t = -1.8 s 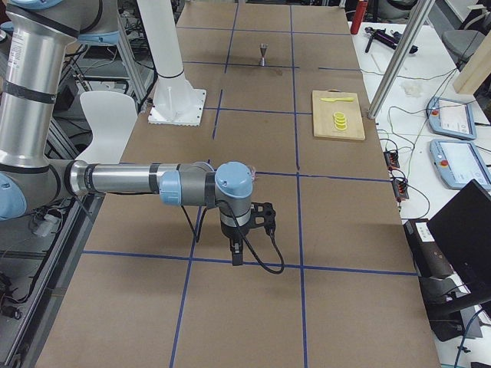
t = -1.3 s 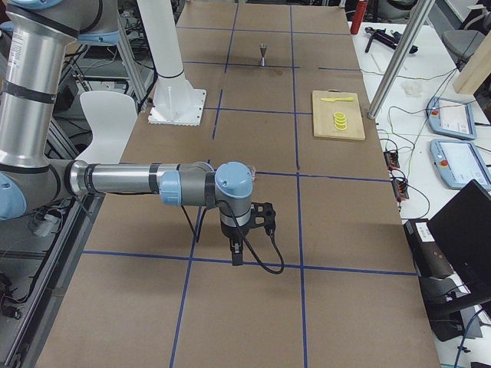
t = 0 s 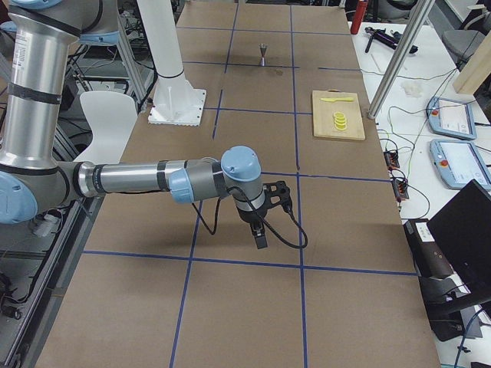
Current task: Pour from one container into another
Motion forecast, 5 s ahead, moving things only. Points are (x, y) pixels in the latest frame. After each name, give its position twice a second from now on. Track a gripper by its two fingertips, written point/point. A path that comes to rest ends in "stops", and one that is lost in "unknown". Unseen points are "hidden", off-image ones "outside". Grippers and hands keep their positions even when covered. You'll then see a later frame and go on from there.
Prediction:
robot's left gripper: outside outside outside outside/(280, 2) (284, 9)/(277, 13) (280, 20)/(273, 24) (273, 31)/(267, 36) (265, 40)/(260, 46) (265, 45)/(260, 51) (264, 50)/(259, 57) (264, 53)/(259, 60)

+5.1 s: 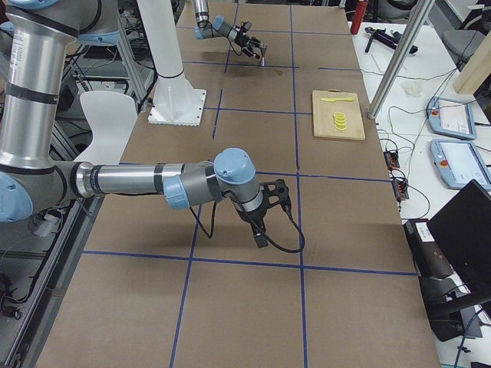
robot's left gripper: (264, 53)/(259, 60) (264, 53)/(259, 61) (264, 55)/(259, 62) (263, 57)/(259, 63) (265, 57)/(261, 62) (265, 57)/(263, 61) (265, 58)/(264, 60) (264, 56)/(262, 58) (265, 53)/(263, 55) (269, 51)/(267, 52) (272, 55)/(269, 56)

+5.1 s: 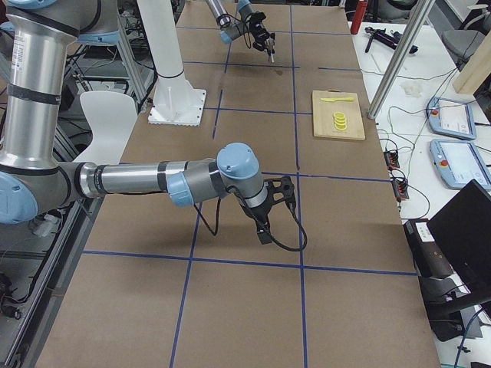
steel jigger cup: (271, 50) (269, 60) (267, 70) (265, 80) stops
robot's left gripper: (273, 56)/(270, 57) (273, 67)/(269, 68) (273, 80)/(269, 81) (267, 88)/(263, 88) stops
robot's right gripper: (264, 213)/(269, 239) (265, 212)/(270, 238) (268, 208)/(273, 235) (279, 196)/(282, 222) (283, 162)/(283, 185) (278, 140)/(277, 160) (272, 138)/(270, 157) (264, 143)/(261, 160) (257, 153)/(254, 169) (253, 159)/(251, 175) (253, 164)/(250, 179)

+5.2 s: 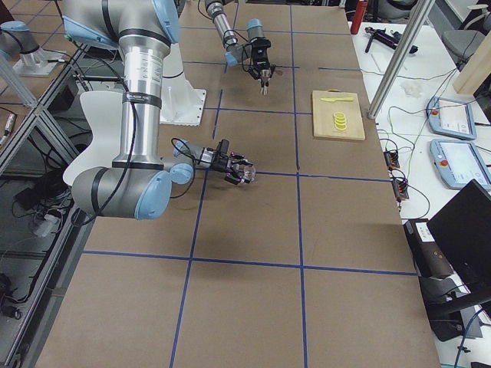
small clear glass cup: (249, 174) (249, 174) (249, 174) (249, 174) (250, 172) (251, 166) (252, 160) (258, 151) (270, 128) (281, 105) (280, 92)
robot's right gripper: (252, 166)/(250, 181) (251, 169)/(249, 184) (250, 169)/(249, 182) (251, 168)/(250, 181) (253, 171)/(252, 180) (253, 169)/(253, 176) (256, 158)/(255, 166) (262, 148)/(262, 155) (273, 130)/(275, 136) (283, 105)/(286, 110) (283, 85)/(286, 89)

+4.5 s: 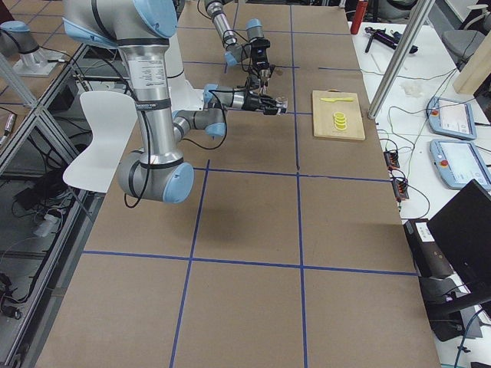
small clear glass cup: (281, 105) (280, 92) (278, 82) (275, 79) (273, 74) (271, 71) stops
robot's right gripper: (283, 105)/(286, 110) (284, 85)/(286, 89) (279, 85)/(282, 87) (277, 83)/(280, 83) (274, 79)/(277, 78) (271, 75)/(275, 74) (271, 74)/(274, 72) (271, 74)/(274, 70) (269, 74)/(273, 69) (270, 73)/(273, 67) (271, 72)/(274, 65)

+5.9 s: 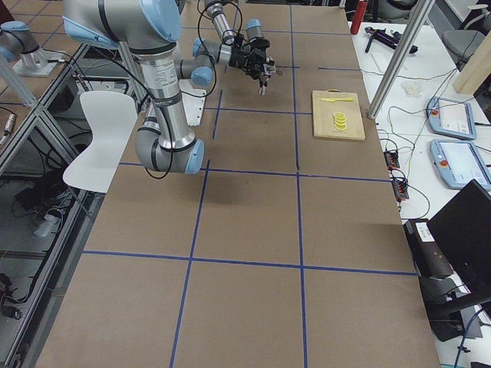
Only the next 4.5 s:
steel jigger cup: (263, 83) (263, 83) (263, 83) (263, 83) (263, 82) (264, 81) (264, 80) (265, 78) (267, 71) (269, 61)
small clear glass cup: (269, 68) (269, 68) (269, 68) (269, 65) (269, 61) (270, 62) (271, 69) (271, 76) (272, 81) (272, 86)
robot's left gripper: (265, 89)/(261, 89) (265, 89)/(261, 89) (265, 89)/(261, 89) (265, 89)/(261, 89) (265, 88)/(261, 89) (265, 88)/(261, 89) (265, 88)/(261, 88) (267, 85)/(263, 86) (269, 79)/(265, 80) (272, 68)/(268, 68)
robot's right gripper: (271, 72)/(274, 65) (271, 72)/(274, 65) (271, 72)/(274, 65) (271, 71)/(274, 63) (271, 64)/(274, 57) (271, 62)/(274, 58) (272, 65)/(275, 63) (274, 77)/(277, 76) (273, 85)/(277, 87) (273, 87)/(277, 89)

